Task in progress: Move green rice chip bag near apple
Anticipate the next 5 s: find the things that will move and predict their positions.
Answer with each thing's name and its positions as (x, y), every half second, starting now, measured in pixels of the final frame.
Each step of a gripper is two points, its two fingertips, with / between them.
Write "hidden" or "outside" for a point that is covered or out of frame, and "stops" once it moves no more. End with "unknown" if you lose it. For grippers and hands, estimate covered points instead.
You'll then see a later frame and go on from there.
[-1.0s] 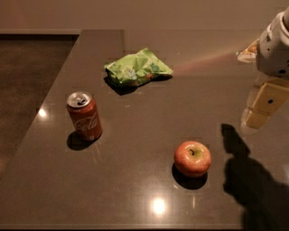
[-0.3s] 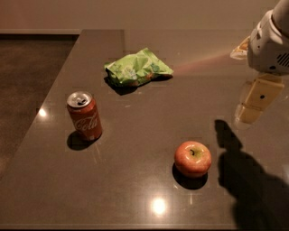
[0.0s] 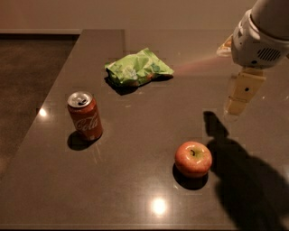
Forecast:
green rice chip bag: (137, 69) (137, 69) (137, 69) (137, 69) (137, 69) (137, 69) (138, 68) (138, 69) (139, 73) (155, 83) (173, 96)
robot gripper: (230, 118)/(218, 53) (209, 106)/(194, 50) (191, 94)/(174, 46) (173, 87)/(156, 41) (156, 82)/(138, 39) (143, 83)/(124, 42) (134, 82)/(121, 51) (129, 80)/(123, 59) (131, 77)/(126, 64) (149, 85)/(142, 70) (171, 96)/(162, 81)

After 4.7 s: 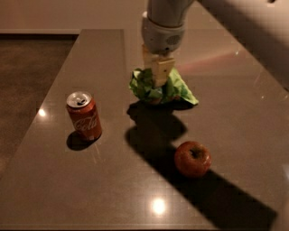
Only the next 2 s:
green rice chip bag: (162, 88) (178, 101) (191, 108) (199, 111) (200, 112)
robot gripper: (157, 88)/(149, 73) (178, 100)/(168, 86) (192, 107)/(182, 92) (199, 111)/(189, 96) (199, 113)/(190, 98)

